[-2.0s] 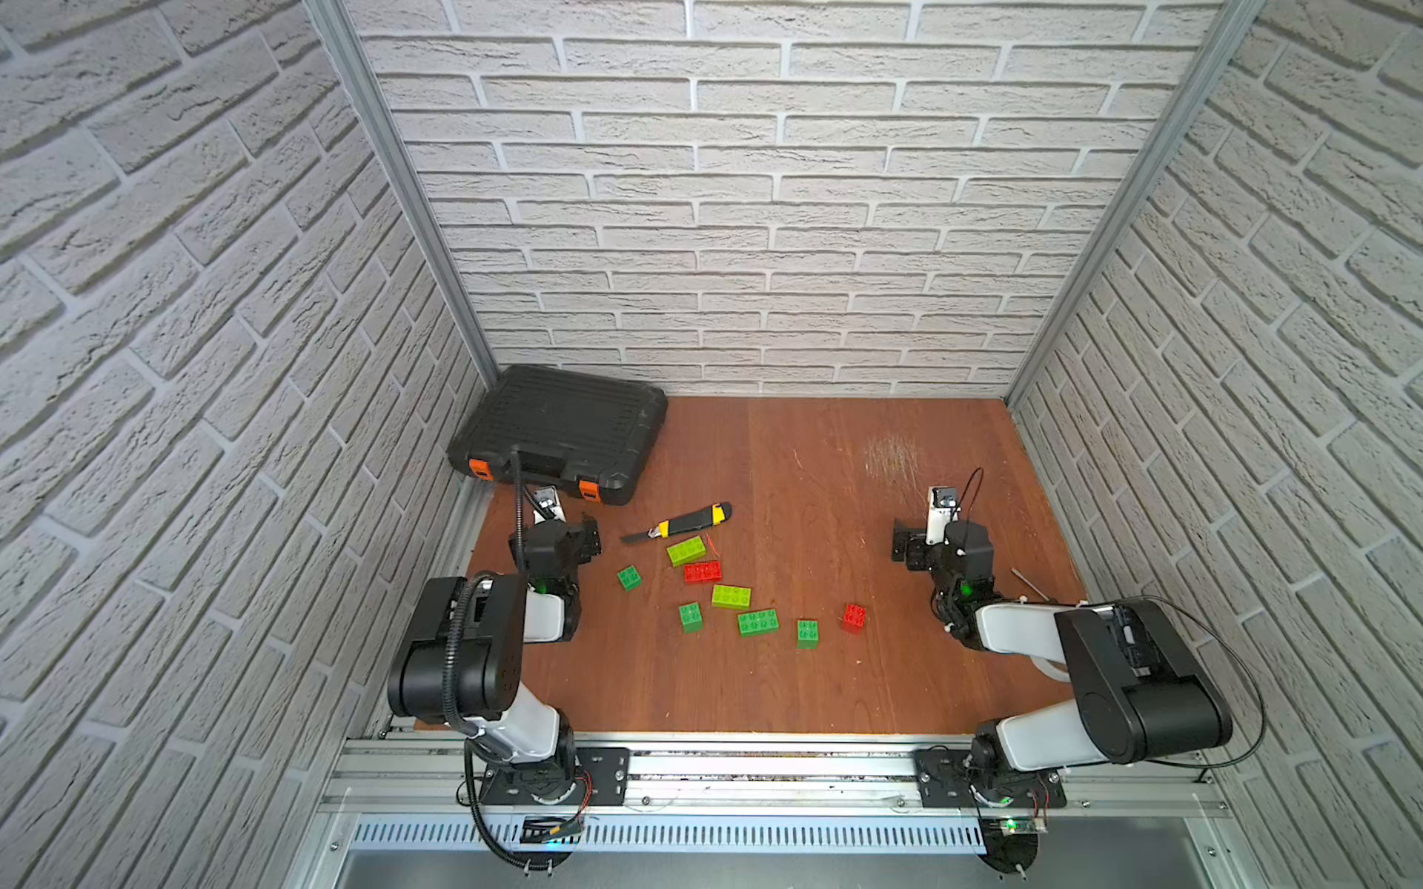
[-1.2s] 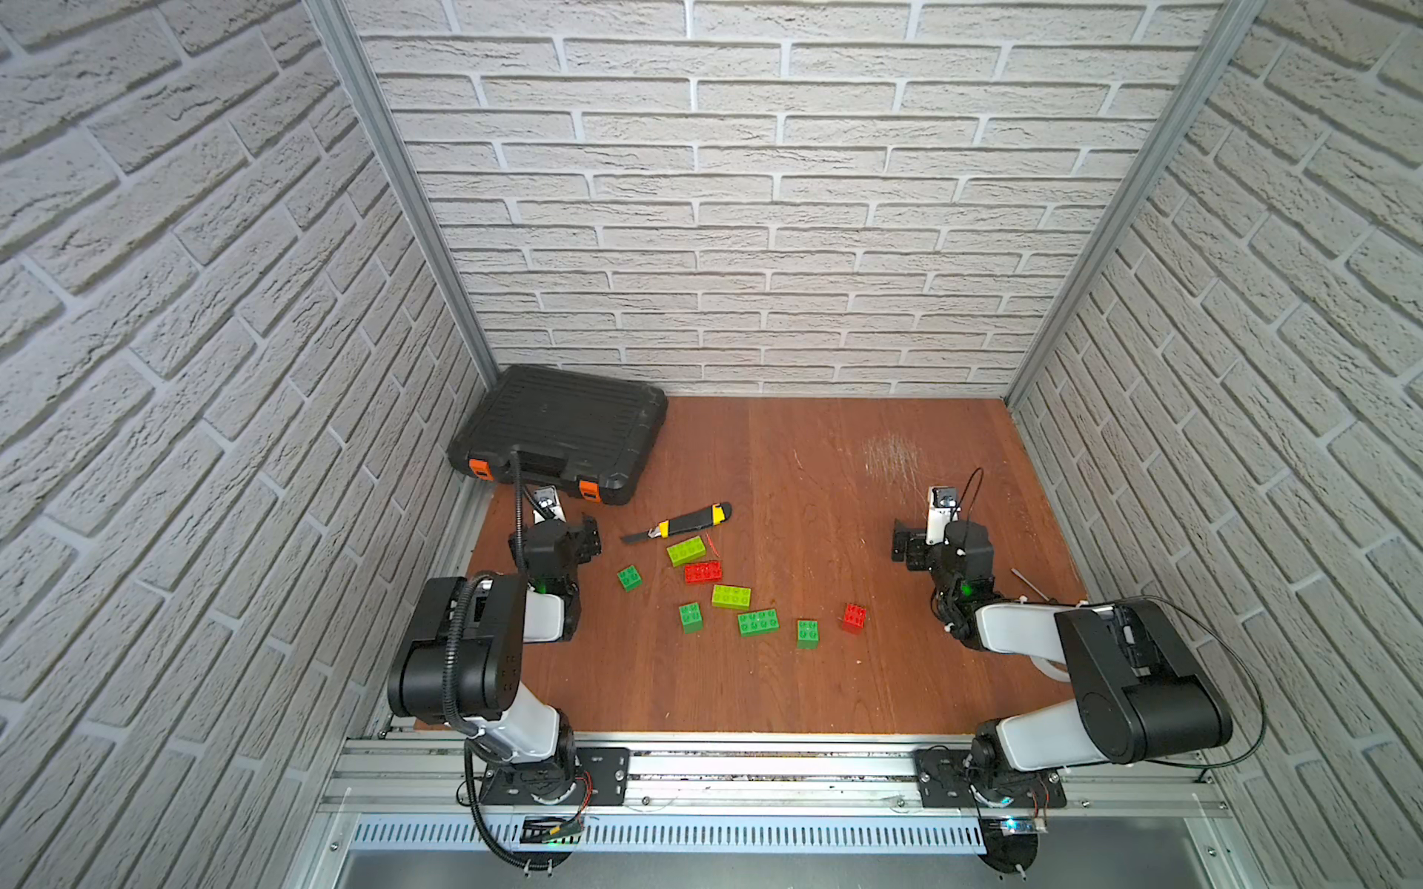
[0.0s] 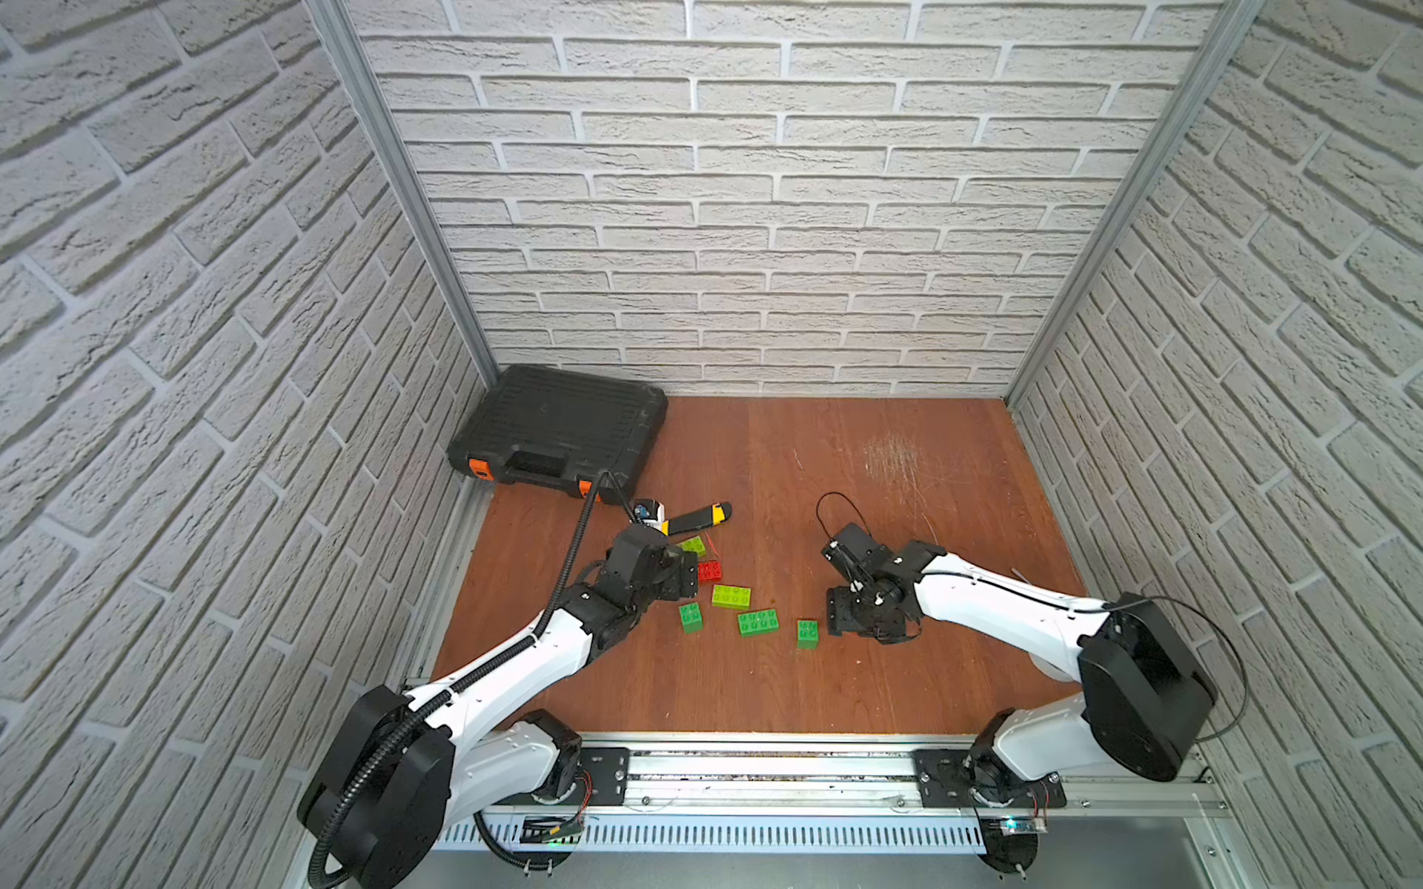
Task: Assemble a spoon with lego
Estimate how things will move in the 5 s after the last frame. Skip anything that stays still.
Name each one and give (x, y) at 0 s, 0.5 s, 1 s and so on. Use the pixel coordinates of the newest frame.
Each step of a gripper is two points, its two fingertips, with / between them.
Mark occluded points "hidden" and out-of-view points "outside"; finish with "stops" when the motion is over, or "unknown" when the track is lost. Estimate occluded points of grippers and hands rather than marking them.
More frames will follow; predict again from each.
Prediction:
small green lego brick: (807, 631) (807, 631) (807, 631) (807, 631) (807, 631) (807, 631) (807, 631) hidden hidden (787, 556) (788, 559)
robot's left gripper: (641, 555)/(694, 558) (644, 561)/(697, 563) (644, 561)/(697, 563) (643, 566)/(695, 565) (637, 571)/(689, 569) (631, 573)/(683, 570) (628, 584)/(680, 579) (628, 586)/(680, 582) stops
robot's right gripper: (832, 624)/(872, 627) (825, 614)/(843, 614) (789, 576)/(806, 574) (778, 569)/(795, 567) (772, 566)/(802, 564) (790, 584)/(831, 582) (792, 630)/(829, 627) (796, 637)/(815, 635) (769, 561)/(787, 558) (778, 557)/(795, 554) (779, 556)/(797, 553)

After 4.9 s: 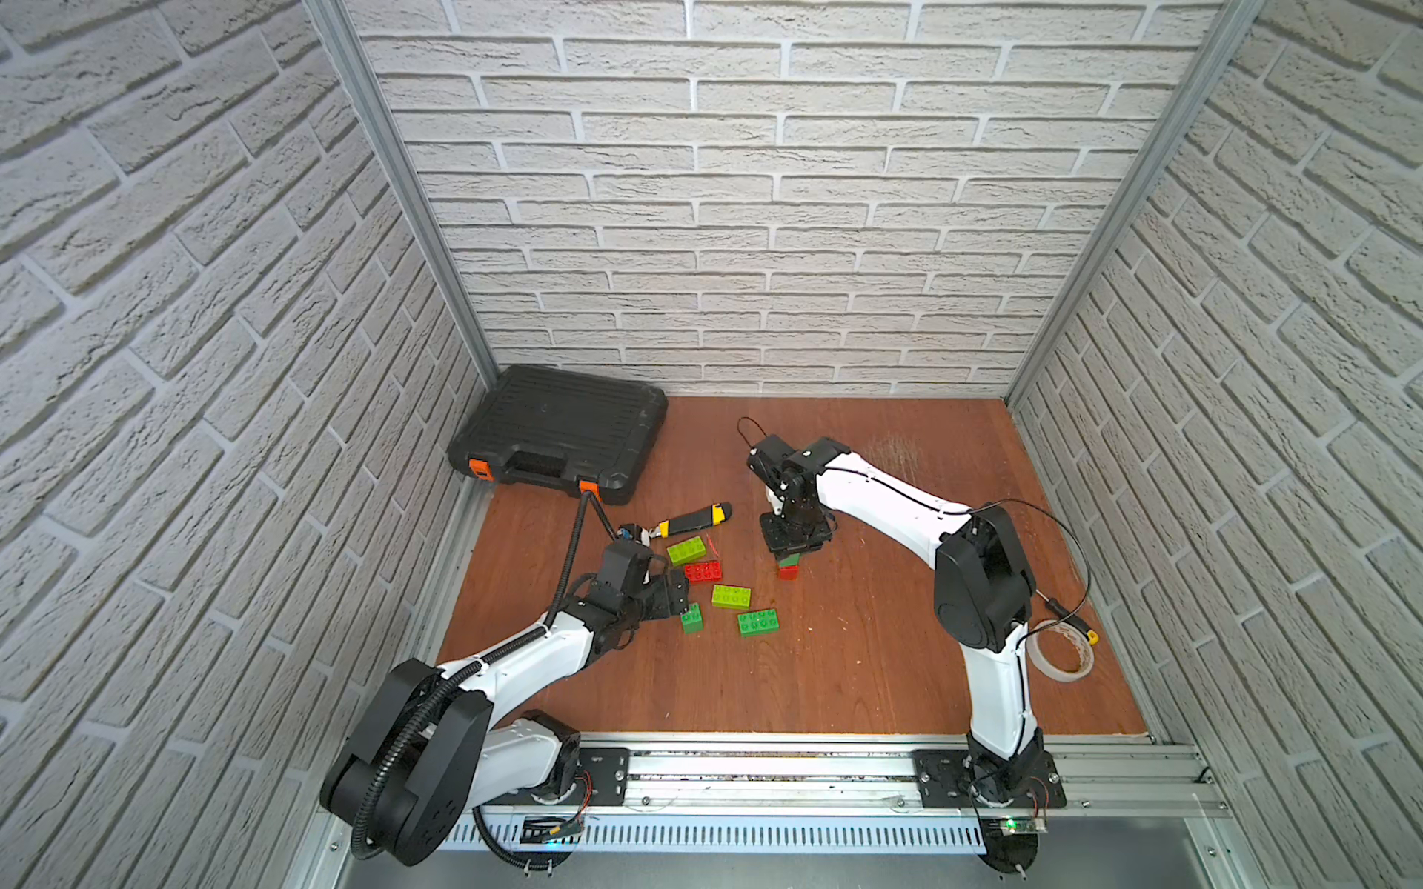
robot's right gripper: (779, 556)/(797, 553) (782, 560)/(800, 557) (782, 557)/(800, 555) (781, 560)/(799, 558) (781, 559)/(798, 558) (780, 559)/(798, 558) (780, 563)/(798, 561) (778, 565)/(796, 562) (768, 565)/(803, 560) (752, 594)/(796, 584) (732, 632)/(775, 620)

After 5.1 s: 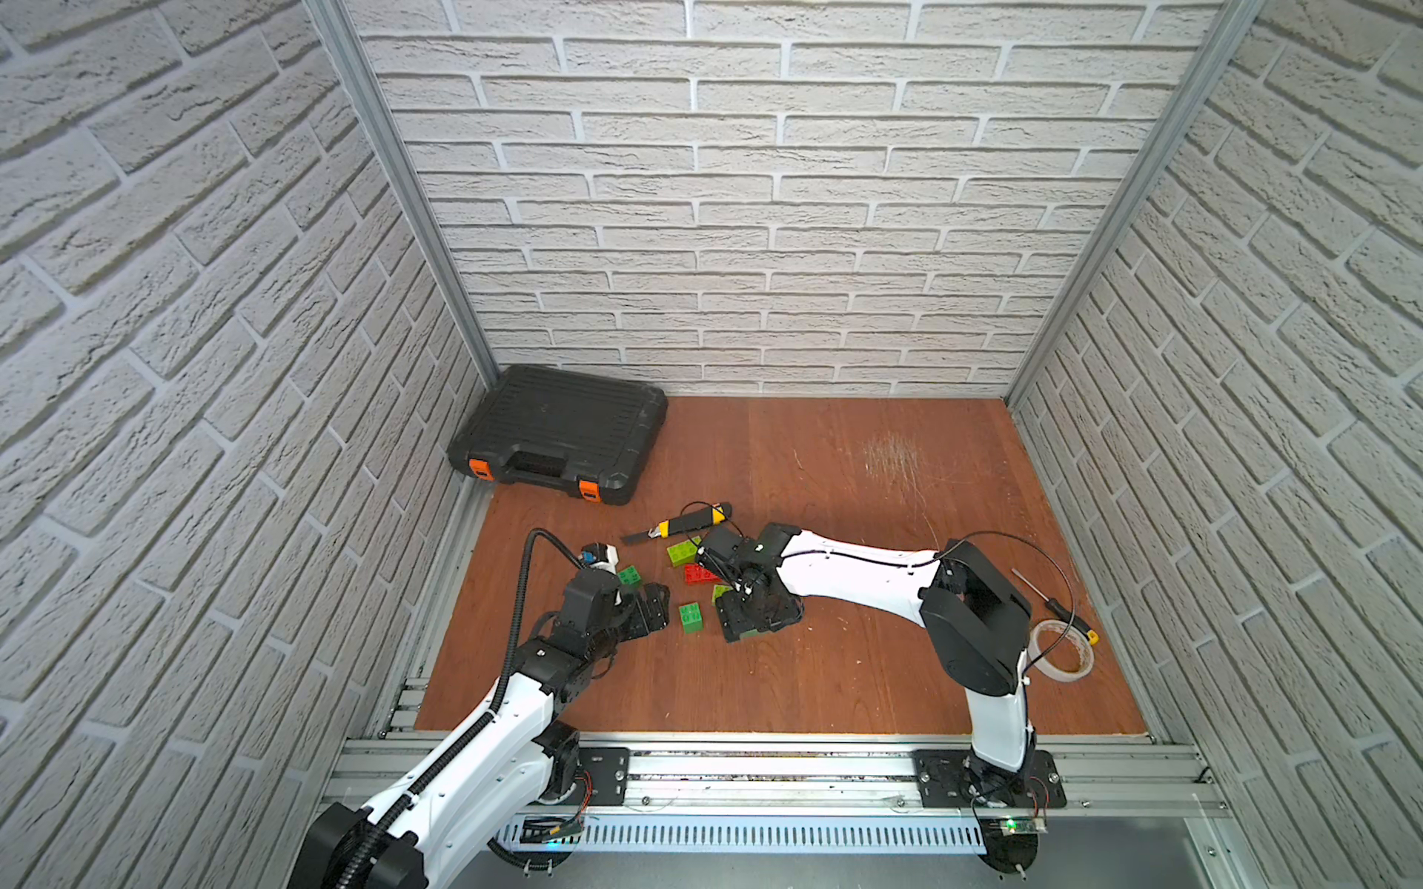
long green lego brick: (758, 622) (758, 622) (758, 622) hidden hidden (789, 558) stops
robot's right gripper: (732, 632)/(775, 620) (737, 629)/(780, 616) (741, 629)/(777, 618) (746, 615)/(782, 605) (770, 554)/(806, 548) (772, 558)/(806, 551) (774, 556)/(809, 550) (774, 557)/(808, 551) (772, 557)/(808, 552) (762, 555)/(804, 550) (763, 544)/(814, 535)

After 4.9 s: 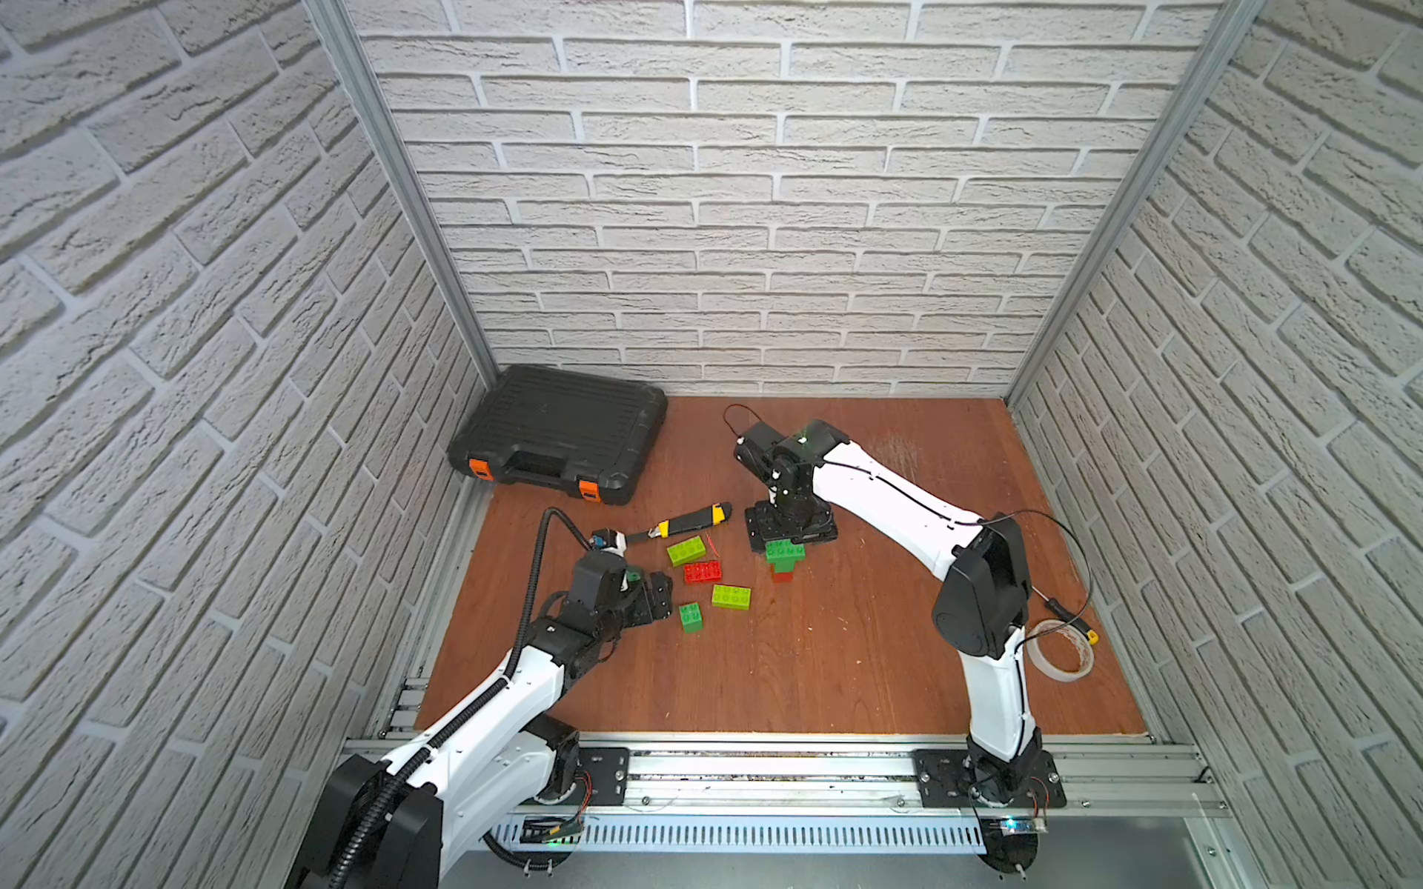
long lime lego brick: (732, 596) (732, 596) hidden hidden (732, 596) hidden hidden (800, 525) hidden (858, 571) (860, 580)
robot's left gripper: (620, 592)/(669, 582) (611, 587)/(655, 567) (607, 596)/(651, 573) (606, 605)/(649, 581) (607, 608)/(650, 583) (607, 608)/(650, 584) (608, 605)/(652, 582) (672, 551)/(722, 555) (709, 555)/(757, 571) stops
robot's right gripper: (761, 549)/(811, 542) (751, 554)/(789, 526) (712, 618)/(722, 581) (713, 615)/(718, 585) (720, 604)/(725, 578) (721, 607)/(725, 586) (720, 596)/(724, 579) (810, 531)/(820, 515) (858, 555)/(869, 542) (847, 566)/(857, 554) (845, 578)/(854, 566)

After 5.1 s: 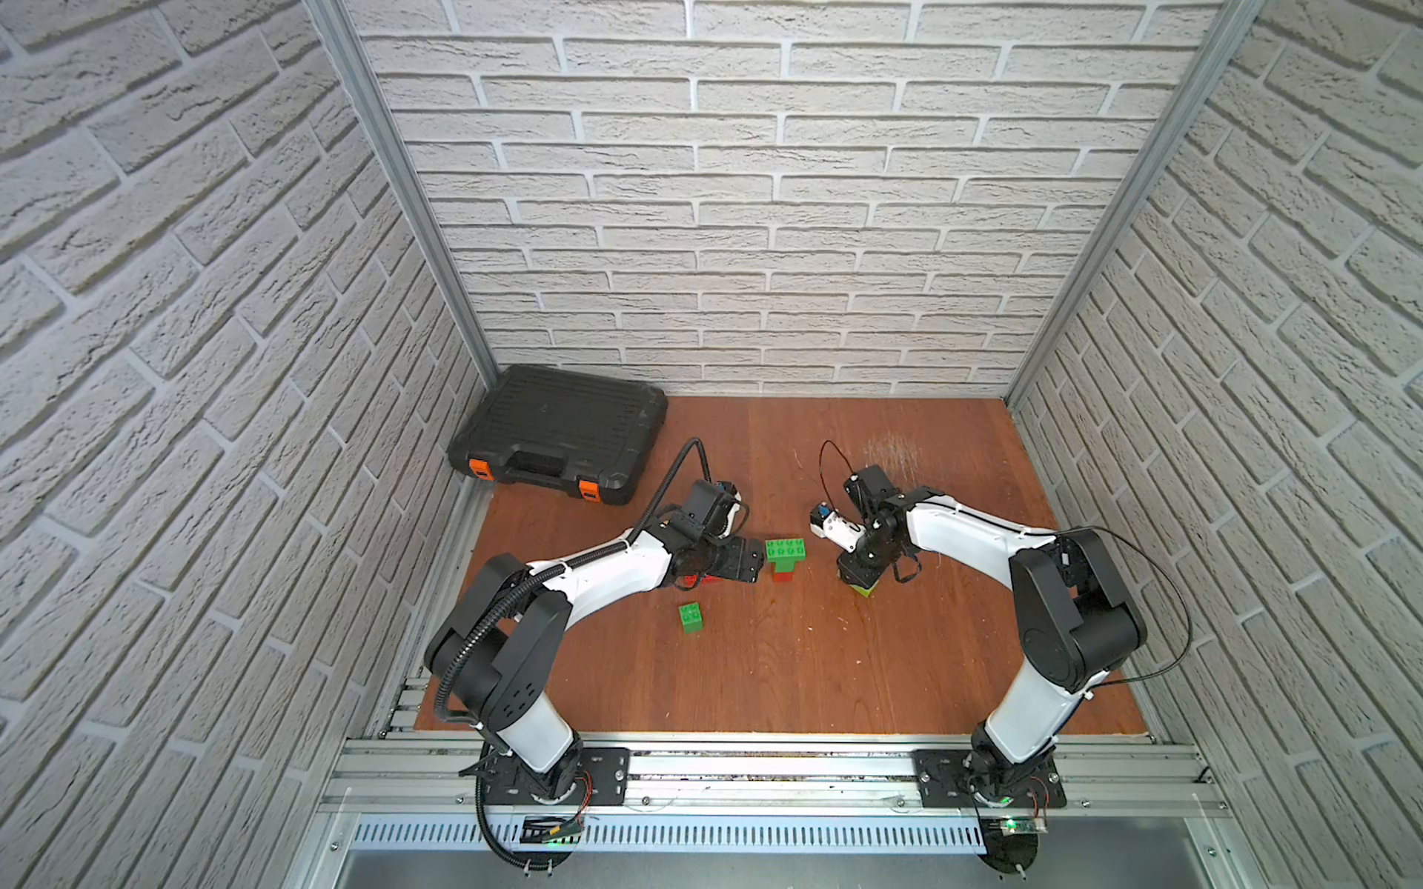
long lime lego brick: (860, 582) (860, 582) (860, 582) (860, 582) (860, 582) (861, 583) (848, 574) (812, 547) (800, 547) stops
robot's right gripper: (845, 580)/(854, 568) (842, 584)/(855, 568) (841, 586)/(857, 566) (842, 583)/(858, 563) (847, 582)/(859, 567) (851, 583)/(861, 570) (851, 557)/(861, 543) (809, 550)/(813, 533) (796, 553)/(799, 537) stops

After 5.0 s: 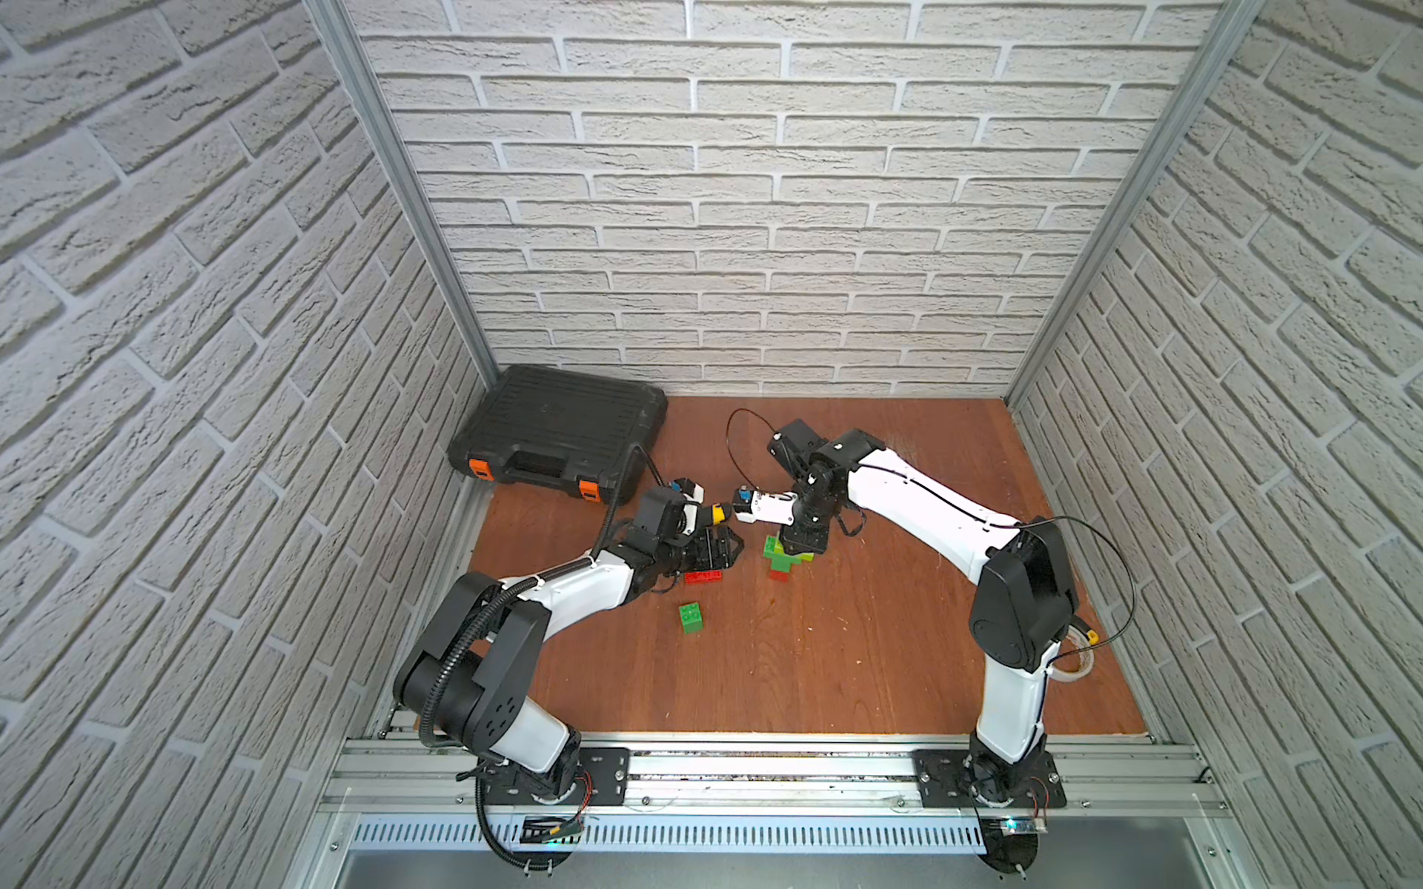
long red lego brick: (703, 571) (703, 571) (703, 571) hidden hidden hidden hidden hidden hidden (749, 631) hidden
robot's left gripper: (703, 550)/(742, 545) (685, 556)/(725, 551) (673, 559)/(715, 555) (660, 563)/(706, 562) (678, 569)/(724, 569) (682, 571)/(716, 572) (707, 576)/(743, 582) (732, 623)/(767, 633) (728, 616)/(771, 627) (629, 583)/(671, 569) (618, 601)/(657, 583)
robot's right gripper: (789, 552)/(792, 536) (789, 553)/(792, 537) (784, 564)/(789, 538) (787, 534)/(798, 500) (838, 530)/(856, 497) (842, 522)/(862, 491) (859, 532)/(881, 503) (860, 532)/(882, 503) (863, 545)/(884, 515) (798, 621)/(807, 581) (741, 664)/(747, 631)

